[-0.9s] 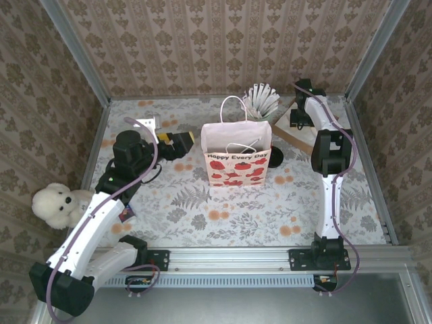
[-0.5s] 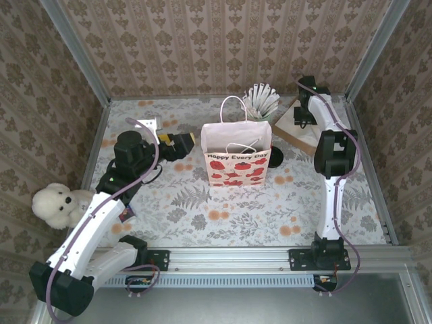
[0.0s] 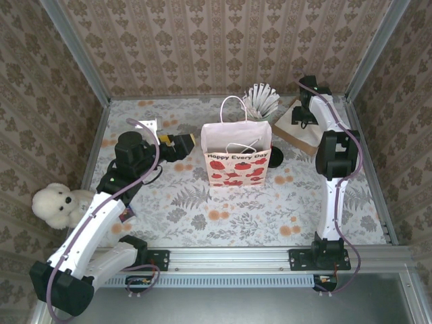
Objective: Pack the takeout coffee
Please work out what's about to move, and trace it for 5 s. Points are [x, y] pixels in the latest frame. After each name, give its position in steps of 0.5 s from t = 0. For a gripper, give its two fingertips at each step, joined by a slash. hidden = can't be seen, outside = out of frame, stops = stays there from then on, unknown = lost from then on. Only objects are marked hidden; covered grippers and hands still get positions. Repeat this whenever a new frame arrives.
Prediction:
white paper napkin: [305, 122] [305, 122] [305, 122] [308, 101] [291, 78] [244, 104] [227, 120] [232, 124] [238, 127] [241, 135] [245, 138]
robot's left gripper: [173, 136]/[192, 136] [174, 137]/[192, 136] [175, 137]/[193, 137] [175, 135]/[194, 136] [194, 112]/[211, 130] [210, 105]/[221, 139] [221, 95]/[222, 131] [207, 112]/[207, 113] [209, 121]/[209, 125] [197, 129]/[200, 137] [179, 112]/[199, 134]
robot's right gripper: [299, 123]/[315, 123] [302, 129]/[309, 130] [308, 121]/[309, 121] [313, 106]/[314, 106] [296, 91]/[297, 90] [249, 112]/[249, 111] [236, 120]/[236, 119] [238, 125]/[239, 124] [254, 119]/[254, 118] [257, 127]/[257, 126] [257, 129]/[258, 128]

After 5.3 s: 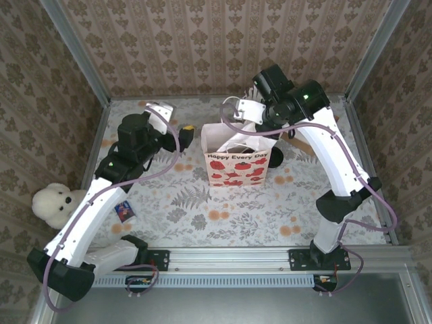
white paper napkin: [248, 137] [247, 137] [245, 137] [244, 137] [242, 146] hidden hidden [244, 152] stops
robot's left gripper: [163, 115]/[189, 126] [152, 133]/[179, 132] [156, 138]/[181, 135] [156, 140]/[181, 136] [160, 144]/[183, 138] [160, 144]/[183, 138] [161, 145]/[184, 139] [163, 146]/[185, 140] [156, 147]/[178, 136] [122, 156]/[148, 150] [125, 162]/[148, 159]
robot's right gripper: [261, 126]/[261, 125] [248, 137]/[248, 136] [245, 145]/[245, 144] [243, 145]/[243, 144] [239, 149]/[239, 148] [239, 151]/[238, 145] [245, 149]/[244, 140] [249, 147]/[253, 118] [269, 113]/[298, 104] [318, 143]/[343, 156] [310, 148]/[333, 158]

